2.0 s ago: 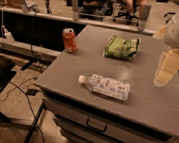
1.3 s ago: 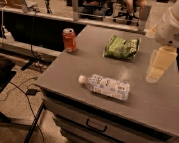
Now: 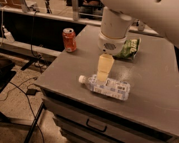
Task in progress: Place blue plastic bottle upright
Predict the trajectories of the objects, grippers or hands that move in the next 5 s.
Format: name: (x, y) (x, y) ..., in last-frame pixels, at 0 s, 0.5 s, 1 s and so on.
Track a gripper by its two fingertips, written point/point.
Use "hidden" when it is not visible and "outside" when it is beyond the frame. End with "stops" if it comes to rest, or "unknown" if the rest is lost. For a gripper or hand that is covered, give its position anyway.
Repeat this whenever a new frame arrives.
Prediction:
clear plastic bottle with blue label: (105, 87) (105, 87) (105, 87) (105, 87) (105, 87) (106, 86) (107, 82) (114, 72) (113, 69) (112, 69) (110, 70)
robot gripper with yellow fingers: (101, 83)/(104, 47) (95, 88)/(99, 53) (90, 95)/(95, 61) (89, 100)/(95, 67) (91, 98)/(95, 73) (92, 93)/(96, 76) (93, 88)/(97, 73) (98, 77)/(102, 61) (97, 73)/(102, 57) (96, 71)/(100, 56) (95, 70)/(99, 55)

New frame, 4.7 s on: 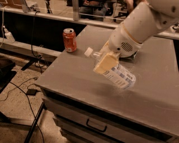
clear plastic bottle with blue label: (112, 70) (109, 70) (107, 70) (108, 67) (107, 66) (103, 63) (101, 60) (100, 58) (102, 67) (104, 68) (104, 68)
robot gripper with yellow fingers: (95, 71)/(100, 55) (94, 70)/(99, 54) (93, 70)/(98, 54) (96, 66)/(102, 50) (95, 66)/(101, 50) (94, 62)/(101, 47) (94, 60)/(101, 45) (93, 59)/(101, 44) (95, 68)/(103, 53) (97, 69)/(105, 54) (97, 73)/(105, 55)

